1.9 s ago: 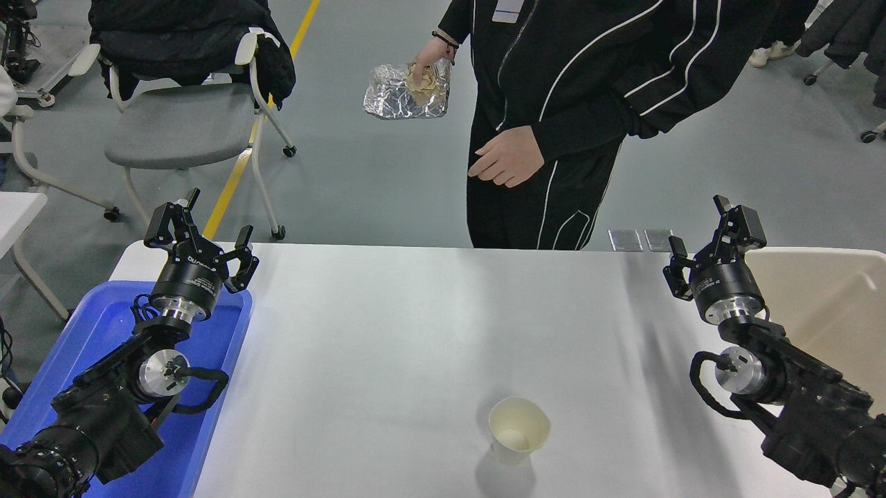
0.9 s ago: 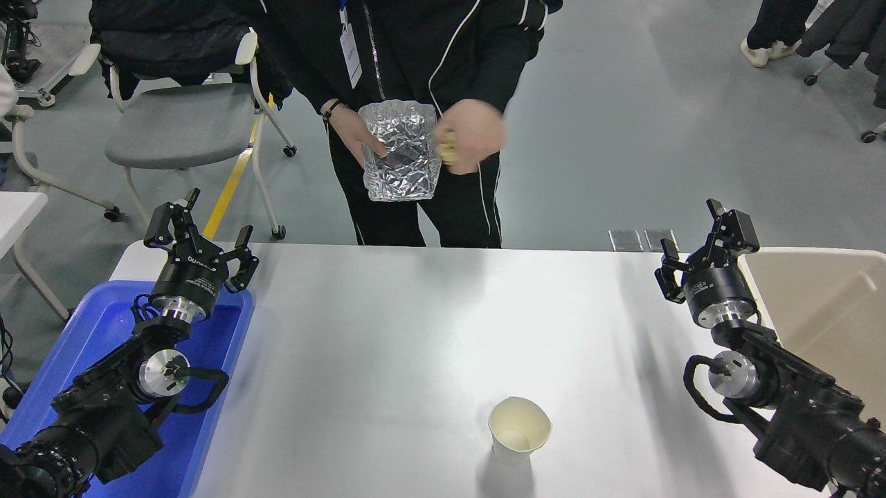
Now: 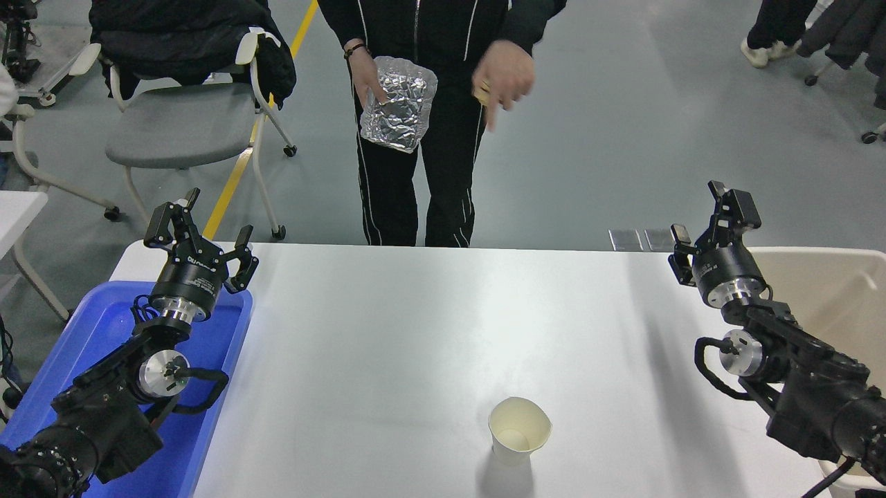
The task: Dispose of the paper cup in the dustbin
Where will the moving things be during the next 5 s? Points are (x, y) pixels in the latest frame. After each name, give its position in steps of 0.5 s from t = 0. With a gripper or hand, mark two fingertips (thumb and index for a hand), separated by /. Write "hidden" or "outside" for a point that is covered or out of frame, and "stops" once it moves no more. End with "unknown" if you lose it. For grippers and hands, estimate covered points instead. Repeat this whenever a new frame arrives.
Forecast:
white paper cup: (518, 430) (518, 430) (518, 430) (518, 430) (518, 430) (518, 430) (519, 427) (524, 412) (502, 371) (452, 280) (453, 151)
aluminium foil tray: (397, 104) (378, 97) (395, 71) (394, 67) (388, 72) (400, 75) (410, 86) (411, 83) (411, 80) (408, 81) (402, 83)
crumpled brown paper ball: (485, 93) (516, 78) hidden hidden (442, 55) hidden hidden hidden hidden hidden hidden
left hand: (383, 101)/(368, 111) (364, 94)/(346, 101) (379, 67)/(363, 82) (377, 63)/(361, 75) (371, 71)/(357, 81) (376, 77)/(368, 92) (379, 86)/(377, 97) (383, 80)/(377, 92) (385, 77)/(375, 88) (381, 81)/(372, 90) (378, 88)/(369, 96)
right hand: (476, 90)/(490, 129) (508, 79)/(520, 99) (426, 58)/(429, 81) (409, 53)/(413, 69) (420, 55)/(432, 71) (414, 67)/(432, 86) (423, 86)/(442, 93) (427, 83)/(445, 89) (428, 80)/(446, 87) (425, 79)/(443, 89) (422, 78)/(438, 94)
robot's right gripper: (715, 180)/(679, 220) (668, 167)/(670, 212) (561, 197)/(601, 215) (490, 339)/(530, 311) (496, 426)/(530, 388) (505, 446)/(538, 408) (518, 417)/(531, 404) (536, 408)/(536, 408) (512, 374)/(512, 374) (454, 294)/(454, 294) (461, 150)/(461, 150)

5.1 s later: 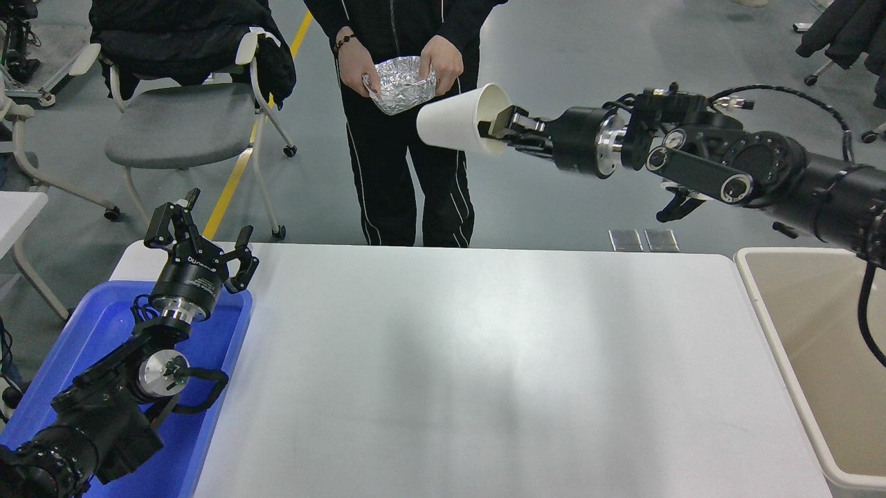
white paper cup: (462, 120) (612, 59) (816, 111) (878, 159) hidden (872, 375) hidden hidden hidden hidden hidden
aluminium foil tray: (401, 84) (399, 82) (397, 83) (398, 85) (402, 87) (401, 87) (395, 85) (395, 83) (402, 81) (423, 84) (435, 78)
left hand: (378, 90)/(368, 97) (377, 86)/(367, 97) (375, 87)/(366, 100) (375, 88)/(365, 100) (379, 91)/(367, 100) (380, 88)/(367, 99) (376, 90)/(363, 97) (378, 88)/(363, 96) (386, 89)/(373, 95) (406, 93)/(395, 96) (425, 87)/(412, 91)
right hand: (422, 77)/(438, 94) (419, 75)/(433, 97) (419, 75)/(433, 97) (420, 76)/(433, 97) (422, 83)/(438, 99) (421, 85)/(436, 100) (417, 85)/(430, 99) (417, 84)/(429, 97) (425, 79)/(435, 94) (445, 80)/(456, 96) (488, 75)/(474, 90)
robot's right gripper: (477, 122)/(477, 122) (628, 62)/(628, 62) (823, 116)/(823, 116) outside outside (881, 395)/(881, 395) (870, 368)/outside (857, 264)/(881, 317) (842, 105)/(845, 164) outside/(802, 3) (807, 51)/(753, 103)

